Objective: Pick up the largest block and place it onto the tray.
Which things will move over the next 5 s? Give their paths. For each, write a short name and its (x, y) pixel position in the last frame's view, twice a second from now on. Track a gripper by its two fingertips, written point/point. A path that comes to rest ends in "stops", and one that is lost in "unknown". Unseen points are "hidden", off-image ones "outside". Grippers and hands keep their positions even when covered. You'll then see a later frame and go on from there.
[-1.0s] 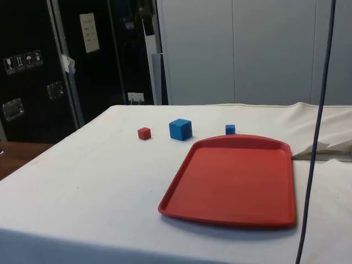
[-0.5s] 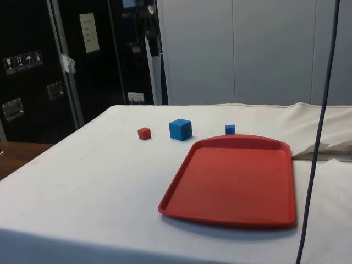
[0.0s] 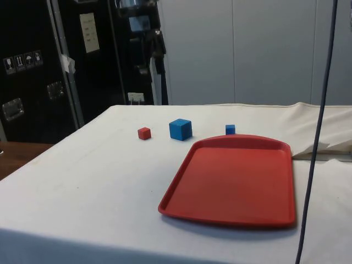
large blue cube: (180, 129) (180, 129) (180, 129) (180, 129) (180, 129) (180, 129) (180, 129) (180, 129) (180, 128) (182, 120) (183, 109)
black two-finger gripper: (144, 74)/(161, 73) (150, 94)/(165, 88) (156, 112)/(169, 100) (161, 124)/(172, 109) (166, 130)/(177, 114) (170, 132)/(181, 116) (174, 134)/(185, 118) (176, 135)/(186, 120) (177, 134)/(184, 122) (179, 127)/(185, 116) (181, 115)/(187, 105)

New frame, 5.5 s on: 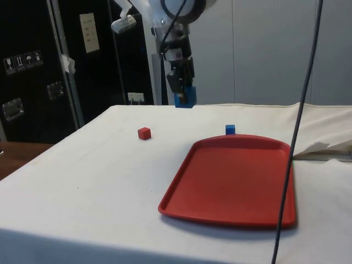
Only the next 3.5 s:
large blue cube: (185, 97) (190, 98) (195, 98) (204, 106) (216, 122) (227, 144) (234, 163) (233, 166)
black two-finger gripper: (183, 103)/(189, 94) (188, 104)/(194, 95) (194, 106)/(199, 95) (203, 114)/(207, 102) (215, 130)/(218, 117) (227, 153)/(229, 137) (235, 171)/(236, 153) (232, 169)/(234, 148)

